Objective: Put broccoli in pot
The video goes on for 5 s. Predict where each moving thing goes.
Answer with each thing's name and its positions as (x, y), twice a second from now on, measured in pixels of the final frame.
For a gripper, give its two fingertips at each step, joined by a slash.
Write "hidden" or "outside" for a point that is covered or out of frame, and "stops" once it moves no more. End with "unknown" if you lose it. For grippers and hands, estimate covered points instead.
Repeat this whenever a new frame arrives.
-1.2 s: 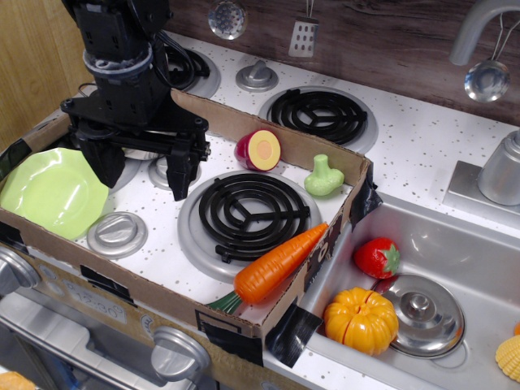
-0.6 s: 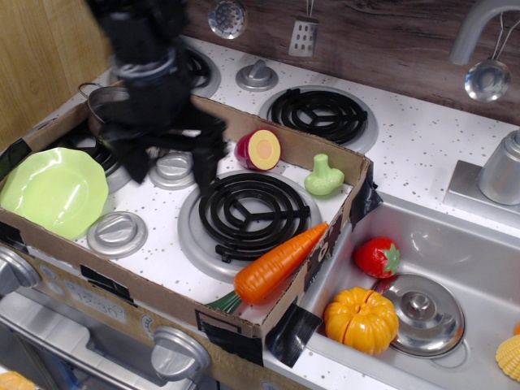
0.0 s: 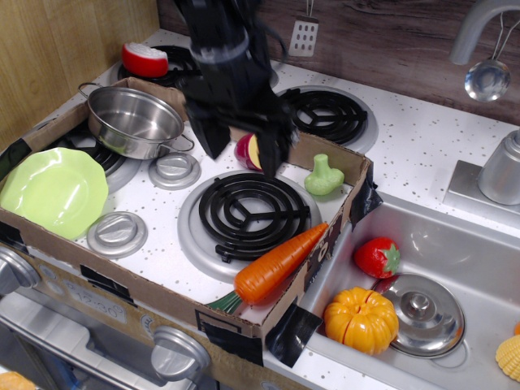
green toy broccoli: (323, 176) (323, 176) (323, 176) (323, 176) (323, 176) (323, 176) (324, 176) (330, 167) (313, 156) (225, 142) (133, 112)
black robot gripper: (214, 158)/(271, 178) (262, 169)/(311, 193) (270, 163)/(317, 184) (291, 163)/(340, 185) (298, 168)/(346, 190) (297, 171)/(338, 190) (303, 173)/(329, 184) (316, 165)/(334, 172) (298, 154)/(319, 162) (211, 139)/(231, 147) (118, 108)/(136, 117)

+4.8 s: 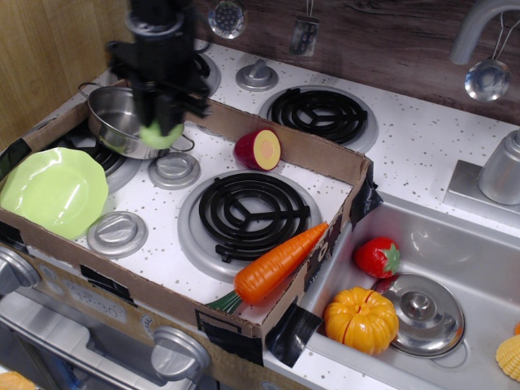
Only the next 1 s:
green toy broccoli: (161, 130) (113, 94) (151, 106)
black robot gripper: (147, 127)/(166, 135) (96, 83)/(115, 94) (106, 67)/(143, 87)

